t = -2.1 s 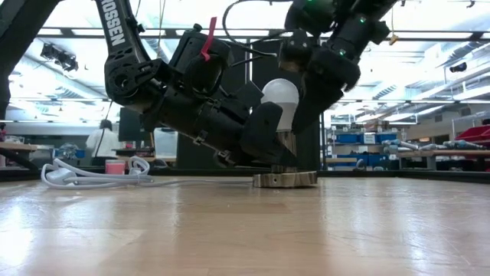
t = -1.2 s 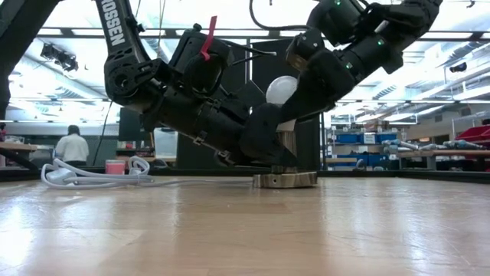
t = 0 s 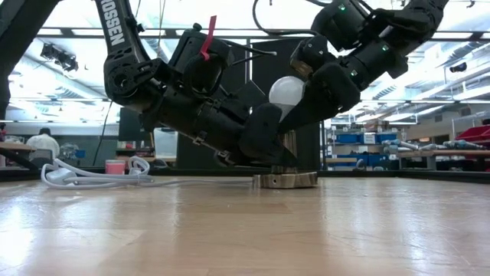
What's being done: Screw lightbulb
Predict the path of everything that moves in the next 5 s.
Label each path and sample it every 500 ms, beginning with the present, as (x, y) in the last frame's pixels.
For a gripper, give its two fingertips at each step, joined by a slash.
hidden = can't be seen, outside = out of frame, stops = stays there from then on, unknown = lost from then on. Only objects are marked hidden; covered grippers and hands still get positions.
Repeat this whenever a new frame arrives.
robot's right gripper: (279, 130)/(274, 132) (277, 122)/(274, 125) (277, 123)/(276, 126) (281, 127)/(277, 132) (281, 129)/(278, 134) (279, 128)/(282, 134) (274, 125)/(279, 130) (275, 129)/(279, 136) (278, 128)/(282, 136) (285, 118)/(288, 126) (283, 119)/(286, 125)

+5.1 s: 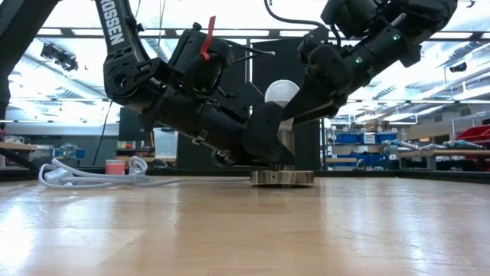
robot's right gripper: (282, 117)/(285, 123) (289, 126)/(292, 132) (293, 127)/(295, 132) (296, 129)/(297, 134) (309, 135)/(309, 139) (309, 133)/(308, 141) (313, 126)/(311, 138) (309, 116)/(308, 130) (295, 111)/(297, 126) (299, 109)/(296, 123) (287, 116)/(287, 134)

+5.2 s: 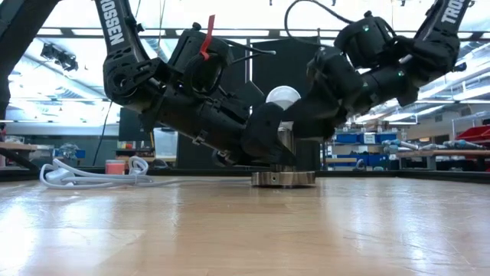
white lightbulb: (284, 113) (291, 108) (298, 103) (304, 99) (303, 95) (303, 97) (303, 96) (300, 90) (293, 94) (287, 97) (283, 100)
metal lamp base with socket: (283, 163) (287, 164) (291, 164) (296, 163) (299, 156) (299, 156) (299, 156) (297, 156) (291, 156) (284, 157) (281, 158)
bundled white power cord: (107, 176) (110, 176) (112, 176) (115, 176) (119, 176) (119, 176) (119, 176) (117, 176) (111, 176) (105, 176) (102, 176)
robot's left gripper: (283, 160)/(298, 157) (291, 162)/(303, 159) (298, 163)/(308, 160) (300, 162)/(309, 158) (302, 155)/(312, 150) (302, 155)/(312, 150) (302, 155)/(312, 150) (302, 156)/(312, 150) (294, 157)/(306, 154) (283, 157)/(298, 153) (283, 152)/(301, 150)
robot's right gripper: (280, 118)/(278, 135) (296, 122)/(281, 135) (309, 117)/(284, 129) (311, 92)/(283, 101) (302, 102)/(279, 106) (299, 102)/(278, 105) (297, 103)/(280, 107) (297, 105)/(283, 110) (286, 117)/(277, 124) (276, 125)/(273, 129) (274, 124)/(275, 130)

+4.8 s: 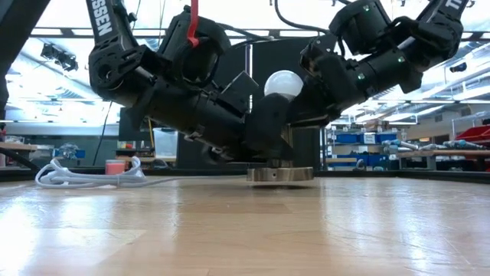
white lightbulb: (283, 100) (285, 100) (287, 101) (289, 102) (293, 94) (310, 100) (423, 162) (414, 165) (406, 168) (416, 169) (439, 169)
robot's left gripper: (278, 152)/(296, 148) (282, 149)/(301, 147) (281, 147)/(301, 145) (284, 146)/(304, 144) (284, 144)/(303, 141) (284, 145)/(304, 143) (279, 154)/(298, 156) (279, 147)/(304, 153) (304, 118)/(332, 114) (366, 116)/(398, 111) (396, 135)/(432, 137)
robot's right gripper: (274, 124)/(274, 128) (275, 125)/(277, 131) (277, 126)/(277, 133) (278, 119)/(274, 129) (293, 105)/(282, 120) (300, 107)/(286, 120) (301, 119)/(296, 128) (353, 110)/(343, 121) (373, 120)/(363, 130) (368, 116)/(374, 117) (378, 114)/(382, 113)

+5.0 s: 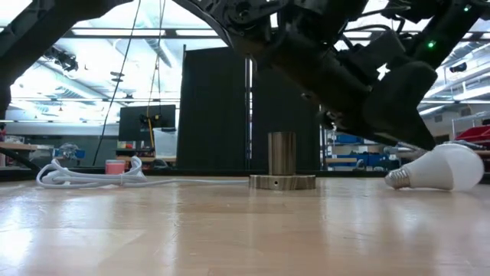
white lightbulb: (439, 169) (453, 169) (461, 169) (456, 134) (433, 81) (370, 58) (317, 44) (311, 60) (305, 66) (290, 84) (286, 94)
robot's left gripper: (396, 135)/(432, 137) (419, 149)/(444, 169) (445, 168)/(473, 182) (448, 166)/(466, 174) (411, 83)/(427, 84) (343, 68)/(354, 71) (296, 60)/(307, 56) (300, 76)/(312, 70) (300, 85)/(311, 80) (287, 107)/(298, 104) (281, 119)/(294, 116)
robot's right gripper: (378, 114)/(382, 113) (381, 114)/(382, 117) (375, 109)/(376, 113) (376, 109)/(376, 114) (371, 105)/(375, 108) (385, 101)/(380, 110) (348, 93)/(346, 108) (317, 90)/(317, 107) (313, 81)/(312, 98) (303, 95)/(305, 110) (318, 115)/(317, 124)

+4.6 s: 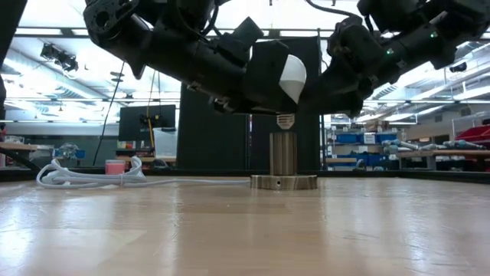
white lightbulb: (287, 87) (285, 95) (285, 102) (288, 103) (292, 105) (294, 107) (298, 107) (303, 106) (300, 104) (296, 102) (295, 102)
metal lamp base with socket: (283, 166) (283, 166) (284, 166) (288, 166) (291, 166) stops
robot's left gripper: (285, 108)/(297, 105) (282, 119)/(294, 116) (282, 123)/(294, 120) (289, 131)/(301, 129) (290, 131)/(302, 128) (288, 130)/(306, 126) (292, 128)/(311, 123) (296, 119)/(314, 112) (295, 115)/(313, 108) (286, 111)/(302, 105) (281, 121)/(296, 117)
robot's right gripper: (302, 98)/(304, 112) (321, 117)/(319, 127) (324, 114)/(321, 127) (326, 112)/(321, 126) (329, 104)/(318, 117) (331, 104)/(319, 116) (333, 103)/(320, 116) (330, 107)/(319, 119) (339, 97)/(321, 112) (333, 84)/(316, 102) (332, 84)/(316, 103)

